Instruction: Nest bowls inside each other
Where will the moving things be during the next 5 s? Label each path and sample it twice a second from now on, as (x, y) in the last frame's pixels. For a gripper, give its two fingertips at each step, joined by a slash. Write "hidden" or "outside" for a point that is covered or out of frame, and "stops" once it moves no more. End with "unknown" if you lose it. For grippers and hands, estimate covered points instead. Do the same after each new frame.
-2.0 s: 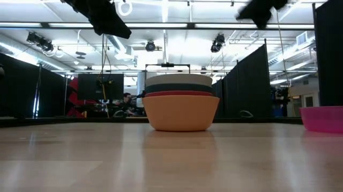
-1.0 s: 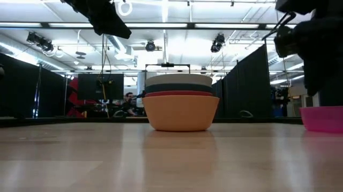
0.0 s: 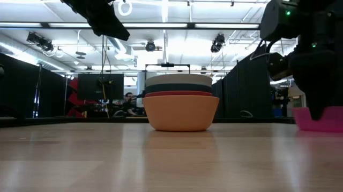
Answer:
pink plastic container: (322, 119) (261, 74) (207, 43) (185, 62) (180, 75) hidden hidden hidden hidden hidden hidden
robot's left gripper: (128, 39)/(128, 36) (128, 38)/(129, 36) (128, 38)/(129, 35) (128, 39)/(129, 36) (128, 39)/(129, 36) (127, 39)/(128, 37) (118, 40)/(117, 37) (82, 15)/(72, 1) outside outside outside
robot's right gripper: (316, 118)/(316, 119) (262, 89)/(262, 89) (201, 21)/(201, 21) (191, 55)/(191, 55) (195, 80)/(194, 80) (193, 79)/(191, 80) (198, 57)/(194, 61) outside outside outside outside

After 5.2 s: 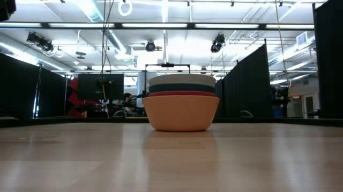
dark blue cup: hidden hidden hidden hidden hidden hidden (77, 60) (101, 76) (111, 85) (122, 94) (120, 101)
robot's left gripper: outside outside outside outside outside (45, 49)/(45, 49) (79, 51)/(79, 51) (102, 76)/(102, 76) (117, 91)/(117, 91) (123, 91)/(123, 91) (119, 94)/(119, 94)
robot's right gripper: outside outside outside outside outside outside (255, 5)/(255, 6) (251, 5)/(250, 6) (248, 9)/(248, 10) stops

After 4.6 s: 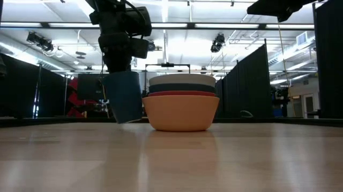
dark blue cup: (124, 96) (118, 102) (118, 102) (118, 102) (121, 102) (127, 102) (125, 104) stops
robot's left gripper: (124, 91)/(124, 91) (120, 94)/(120, 94) (127, 94)/(127, 94) (119, 95)/(119, 95) (120, 101)/(120, 101) (128, 95)/(128, 94) (126, 95)/(126, 93) (124, 64)/(123, 60) (114, 47)/(112, 43) (115, 54)/(113, 50) (114, 57)/(112, 54)
robot's right gripper: (248, 9)/(248, 10) (248, 10)/(248, 11) (247, 12)/(247, 13) (245, 16)/(245, 17) (245, 16)/(245, 17) (246, 17)/(245, 18) (246, 16)/(245, 18) (249, 19)/(248, 22) (315, 33)/(311, 38) outside outside

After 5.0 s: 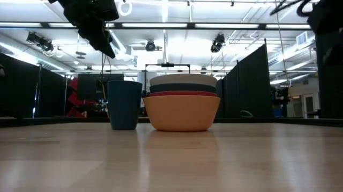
red cup: hidden hidden hidden hidden hidden hidden (282, 87) (252, 92) (246, 101) stops
robot's right gripper: outside outside outside outside outside outside (267, 77)/(267, 77) (247, 85)/(247, 85) (238, 97)/(238, 97) (239, 97)/(239, 97) (240, 94)/(240, 94)

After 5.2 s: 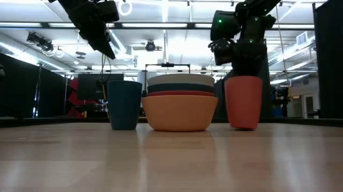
red cup: (243, 101) (238, 99) (238, 96) (238, 97) (238, 100) (238, 103) stops
robot's left gripper: (114, 58)/(113, 56) (114, 58)/(113, 56) (114, 58)/(113, 56) (114, 58)/(113, 56) (114, 58)/(113, 56) (114, 39)/(113, 38) (95, 16)/(95, 16) (85, 16)/(85, 16) (86, 15)/(86, 15) (92, 25)/(92, 25) (92, 36)/(92, 36)
robot's right gripper: (241, 99)/(241, 99) (237, 95)/(237, 95) (235, 92)/(235, 92) (235, 92)/(234, 93) (236, 81)/(235, 84) (233, 40)/(232, 42) (245, 10)/(245, 10) (258, 13)/(258, 13) (277, 8)/(277, 8) (275, 19)/(275, 19) (271, 41)/(271, 41)

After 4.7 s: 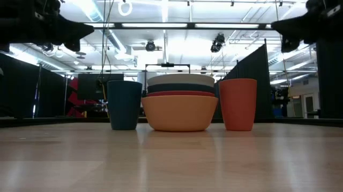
robot's left gripper: (92, 28)/(92, 28) (93, 41)/(93, 41) (93, 43)/(92, 43) stops
robot's right gripper: (273, 28)/(273, 28) (270, 45)/(270, 45) (268, 52)/(268, 52) stops

